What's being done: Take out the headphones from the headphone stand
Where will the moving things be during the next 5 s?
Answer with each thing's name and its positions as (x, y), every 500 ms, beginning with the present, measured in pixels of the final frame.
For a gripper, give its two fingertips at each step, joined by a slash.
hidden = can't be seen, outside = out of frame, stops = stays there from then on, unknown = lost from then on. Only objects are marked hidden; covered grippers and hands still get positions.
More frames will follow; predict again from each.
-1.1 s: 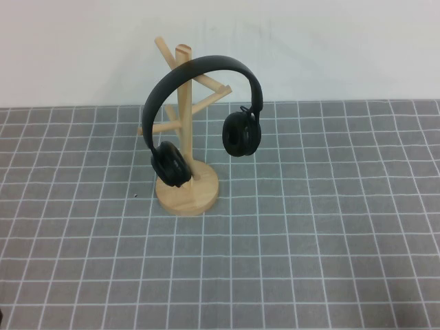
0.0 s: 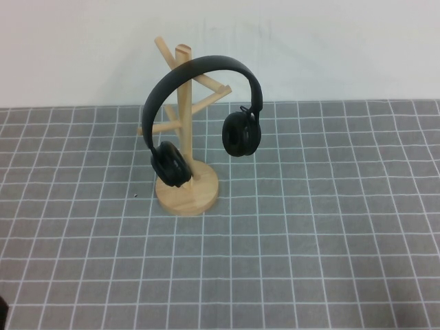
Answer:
black headphones: (203, 120) (203, 120) (203, 120) (203, 120) (203, 120) (203, 120) (203, 120) (206, 123) (203, 91) (258, 196) (278, 249)
robot's left gripper: outside outside outside (143, 117)/(143, 117) (158, 72)/(188, 102) (167, 69)/(196, 98) (160, 69)/(185, 93) (170, 82)/(180, 91) (149, 39)/(161, 49) (212, 130)/(221, 140) (241, 196)/(249, 203)

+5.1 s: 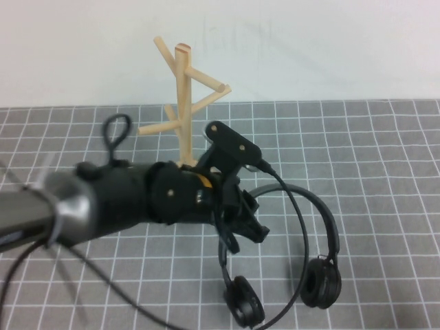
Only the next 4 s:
robot's left gripper: (244, 200)/(251, 207) (246, 204)/(254, 211) (246, 194)/(260, 205) (228, 202)/(228, 202) (151, 227)/(151, 227) (143, 258)/(143, 258) (9, 248)/(9, 248) outside outside

